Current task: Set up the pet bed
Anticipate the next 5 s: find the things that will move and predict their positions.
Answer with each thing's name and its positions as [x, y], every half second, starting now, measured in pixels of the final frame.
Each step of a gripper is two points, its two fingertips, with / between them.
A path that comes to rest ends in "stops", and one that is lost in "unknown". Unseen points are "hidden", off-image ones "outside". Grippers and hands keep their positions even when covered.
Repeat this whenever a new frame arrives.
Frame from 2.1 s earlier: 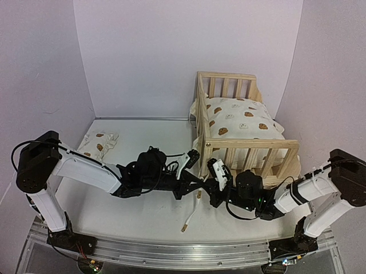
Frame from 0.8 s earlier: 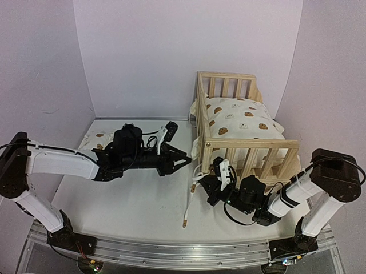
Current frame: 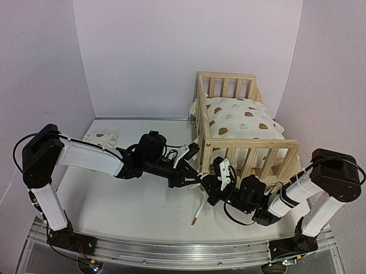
robot's left gripper: [198, 175]/[200, 180] [199, 178]/[199, 179] [201, 176]/[203, 181] [198, 161]/[201, 165] [199, 171]/[201, 175] [202, 171]/[203, 175] [201, 172]/[203, 176] [203, 177]/[203, 178] stops
robot's right gripper: [199, 176]/[199, 176] [200, 177]/[200, 177] [200, 176]/[201, 176] [200, 176]/[201, 176] [200, 176]/[201, 176] [200, 177]/[201, 177] [201, 177]/[201, 176] [201, 177]/[201, 177] [206, 177]/[213, 172] [212, 170]/[216, 158] [209, 179]/[206, 162]

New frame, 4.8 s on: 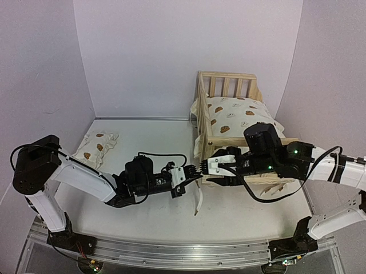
robot's left gripper: [201, 175]/[202, 176] [202, 177]/[202, 177] [201, 176]/[201, 177] [201, 176]/[201, 176] [200, 175]/[205, 186] [182, 172]/[193, 188] [200, 187]/[206, 199] [202, 201]/[202, 202] [196, 194]/[202, 205] [196, 197]/[196, 197] [191, 198]/[192, 198]
robot's right gripper: [208, 179]/[206, 162] [208, 179]/[205, 168] [204, 177]/[202, 170] [203, 173]/[203, 173] [204, 171]/[204, 171] [202, 176]/[202, 176] [202, 175]/[202, 174] [199, 166]/[200, 165] [204, 168]/[204, 168] [210, 174]/[210, 174] [217, 190]/[217, 190]

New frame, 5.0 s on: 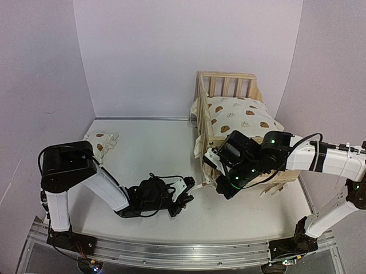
robot's left gripper: [191, 197]/[192, 197] [190, 202]/[190, 202] [204, 203]/[204, 203] [210, 210]/[210, 210] [209, 208]/[212, 217] [190, 201]/[195, 214] [186, 174]/[192, 179] [197, 175]/[201, 180] [192, 177]/[192, 177] [183, 175]/[184, 175] [190, 170]/[190, 170]
robot's right gripper: [218, 191]/[219, 191] [218, 175]/[218, 175] [197, 157]/[197, 157] [176, 159]/[176, 159] [168, 157]/[177, 144] [205, 173]/[220, 153] [213, 210]/[227, 197] [196, 201]/[213, 192] [197, 199]/[205, 195] [219, 196]/[220, 195] [226, 201]/[226, 201]

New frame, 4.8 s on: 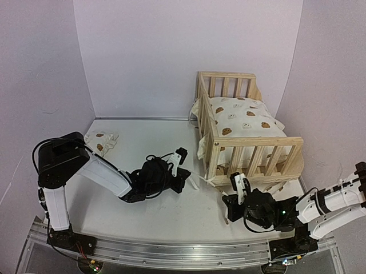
wooden pet bed frame: [245, 130] [246, 131] [246, 131] [246, 131] [246, 131] [218, 135] [197, 139] [197, 139] [197, 139] [195, 137] [194, 135]
large bear-print cushion with ties: [242, 130] [243, 132] [243, 132] [243, 132] [243, 132] [227, 137] [210, 139] [210, 139] [210, 139] [209, 137] [209, 135]
robot's left gripper: [188, 172]/[188, 172] [190, 169]/[191, 169] [163, 162]/[172, 165] [157, 153]/[168, 156] [155, 147]/[165, 151] [139, 146]/[149, 149] [126, 151]/[135, 152] [147, 169]/[155, 173] [170, 158]/[176, 159] [166, 148]/[176, 150] [145, 162]/[153, 163]
robot's right gripper: [224, 198]/[224, 198] [235, 199]/[235, 199] [226, 204]/[241, 194] [190, 145]/[213, 121] [206, 133]/[225, 128] [149, 120]/[172, 124] [149, 114]/[168, 115] [240, 115]/[260, 112] [251, 173]/[262, 174] [224, 164]/[236, 164] [240, 205]/[252, 204]

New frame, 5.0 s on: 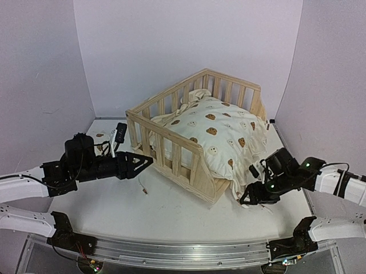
robot's left gripper: [144, 159]/[152, 160] [153, 171]/[160, 175] [154, 174]/[162, 179] [167, 168]/[172, 172] [167, 161]/[173, 164] [176, 163]/[182, 167] [183, 168]/[187, 171] [176, 163]/[180, 165] [180, 163]/[184, 165] [181, 162]/[186, 164] [182, 162]/[182, 163]
robot's right gripper: [241, 202]/[253, 202] [230, 203]/[244, 199] [234, 208]/[234, 208] [212, 151]/[212, 151] [196, 134]/[196, 134] [189, 149]/[189, 149] [187, 155]/[187, 155] [186, 151]/[186, 151] [183, 154]/[184, 154] [184, 154]/[184, 154] [193, 160]/[200, 165]

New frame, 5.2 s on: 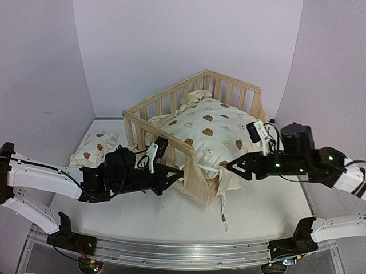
robot's left gripper: [181, 172]/[182, 173] [175, 178]/[176, 178] [171, 190]/[171, 190] [172, 203]/[172, 203] [180, 205]/[180, 205] [180, 207]/[180, 207] [181, 207]/[181, 207] [184, 207]/[184, 207] stops
robot's right gripper: [226, 167]/[237, 165] [225, 213]/[237, 208] [220, 204]/[221, 204] [203, 219]/[203, 219] [175, 193]/[175, 193] [173, 167]/[174, 167] [163, 190]/[172, 184] [195, 212]/[208, 200] [190, 228]/[197, 215] [184, 223]/[190, 212] [209, 183]/[221, 174]

